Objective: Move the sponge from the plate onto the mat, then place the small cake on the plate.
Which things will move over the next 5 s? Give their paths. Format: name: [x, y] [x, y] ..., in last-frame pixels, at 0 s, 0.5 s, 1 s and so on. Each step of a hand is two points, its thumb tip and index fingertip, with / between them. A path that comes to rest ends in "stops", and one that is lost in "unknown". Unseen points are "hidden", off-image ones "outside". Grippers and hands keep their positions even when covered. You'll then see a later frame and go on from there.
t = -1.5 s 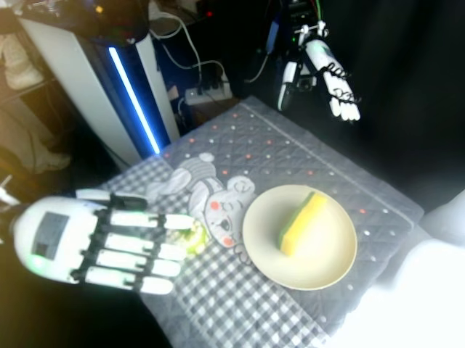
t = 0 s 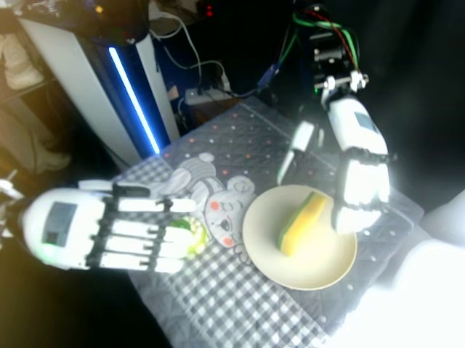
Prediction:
yellow and green sponge: [302, 223] [297, 220] [294, 215] [289, 191] [273, 144] [266, 140] [264, 136] stops
left robot hand: [148, 193]/[195, 206] [149, 193]/[195, 207] [150, 193]/[196, 207] [152, 191]/[197, 204] [153, 189]/[198, 202] [153, 192]/[199, 207] [152, 194]/[198, 208] [158, 196]/[203, 207] [169, 198]/[214, 204] [177, 211]/[217, 212] [178, 223]/[201, 227]
right robot hand: [279, 183]/[340, 230] [282, 193]/[320, 227] [288, 200]/[307, 225] [289, 167]/[302, 196] [271, 120]/[280, 146] [259, 126]/[269, 149] [247, 123]/[275, 149] [245, 113]/[289, 135] [249, 102]/[303, 114] stops

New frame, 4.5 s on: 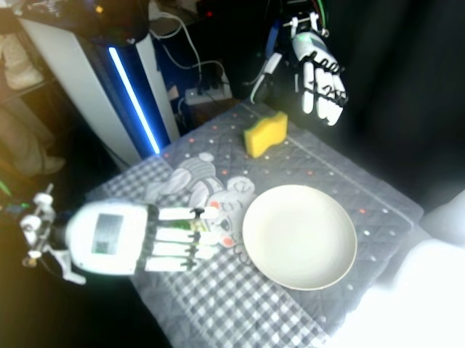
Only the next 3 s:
small green cake: [187, 237] [187, 237] [204, 233] hidden hidden hidden hidden
left robot hand: [177, 211]/[217, 212] [178, 223]/[201, 227] [201, 216]/[232, 220] [295, 201]/[330, 201] [317, 220]/[347, 222] [297, 212]/[342, 217] [280, 197]/[351, 206]
right robot hand: [252, 102]/[307, 112] [251, 104]/[306, 115] [249, 107]/[302, 121] [246, 108]/[297, 126] [243, 109]/[292, 129] [244, 109]/[296, 128] [245, 107]/[300, 125]

